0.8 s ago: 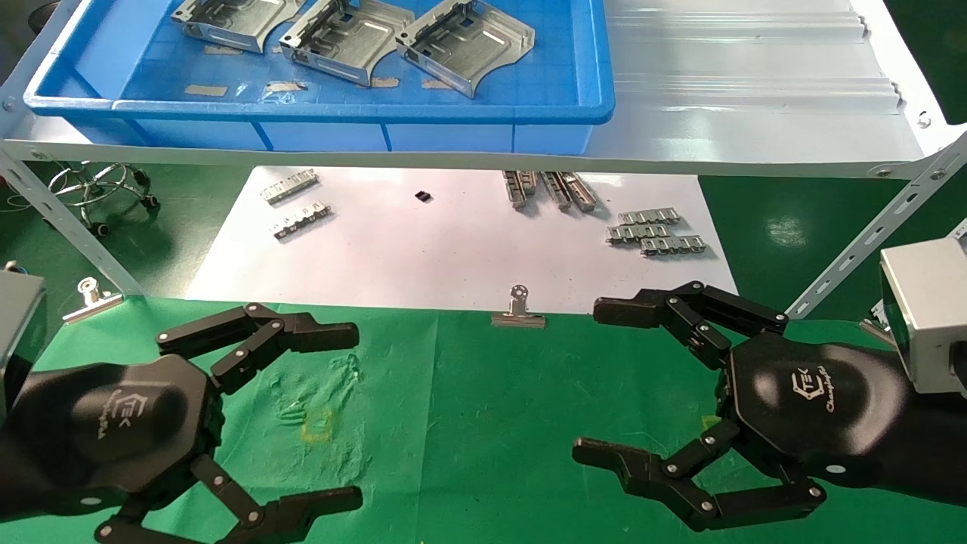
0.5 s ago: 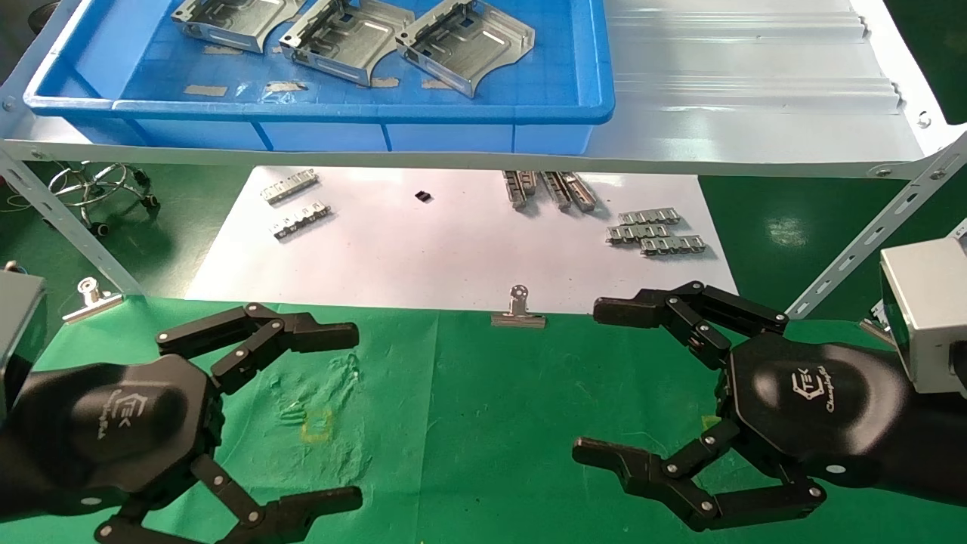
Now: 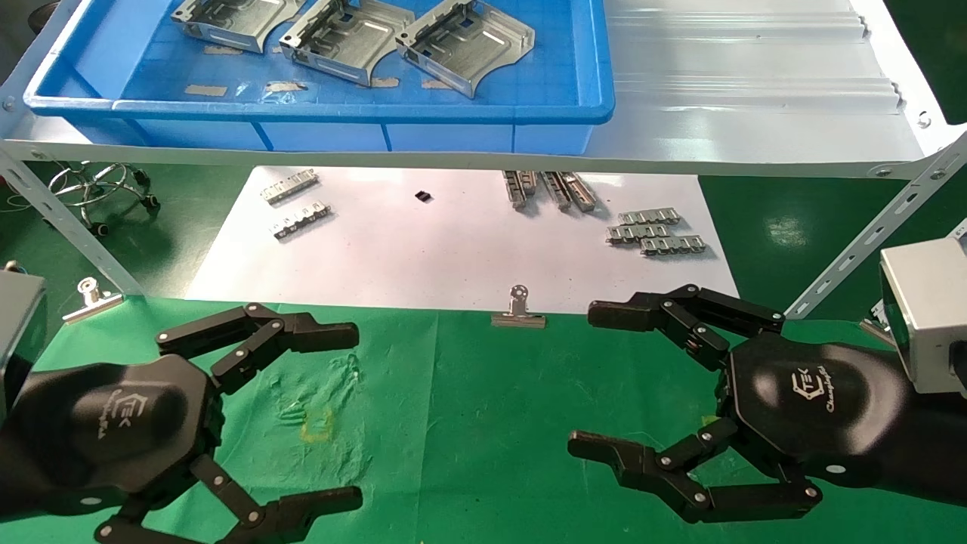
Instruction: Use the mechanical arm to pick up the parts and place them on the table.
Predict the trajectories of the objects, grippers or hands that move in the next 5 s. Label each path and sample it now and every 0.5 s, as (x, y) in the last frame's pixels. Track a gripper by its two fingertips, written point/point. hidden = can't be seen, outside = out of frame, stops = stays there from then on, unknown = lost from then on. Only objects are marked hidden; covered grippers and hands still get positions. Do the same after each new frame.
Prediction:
robot's left gripper: (359, 470)/(354, 336) (374, 348)/(351, 237) (386, 176)/(344, 103) (371, 61)/(319, 15) (370, 31)/outside (361, 36)/outside (348, 7)/outside (324, 13)/outside (327, 19)/outside (310, 6)/outside outside
robot's right gripper: (633, 429)/(638, 323) (622, 413)/(627, 333) (613, 387)/(616, 351) (612, 372)/(612, 364) stops

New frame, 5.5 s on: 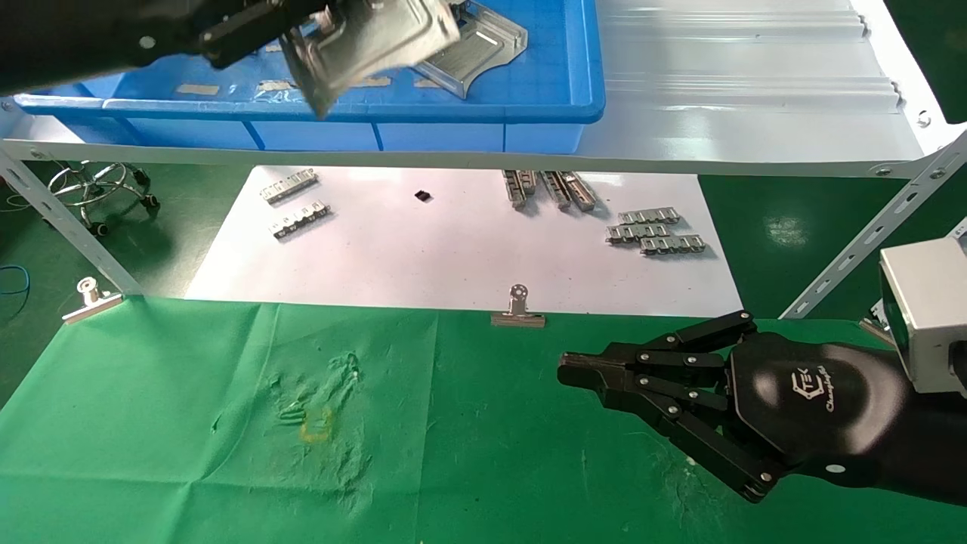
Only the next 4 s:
silver metal bracket: (367, 39) (330, 250) (290, 416) (298, 438) (309, 437) (311, 432) stops
robot's left gripper: outside (338, 152)/(334, 138) (298, 343)/(298, 331) (313, 394)/(313, 383) (319, 392)/(319, 382) (324, 393)/(323, 370) (341, 404)/(333, 347) (354, 413)/(341, 327) (362, 425)/(350, 322)
robot's right gripper: (612, 371)/(612, 365) (612, 371)/(612, 365) (612, 371)/(612, 365) (612, 371)/(612, 365) (612, 371)/(612, 365) (612, 371)/(612, 365) (612, 373)/(613, 363) (613, 389)/(616, 350) (624, 416)/(629, 331)

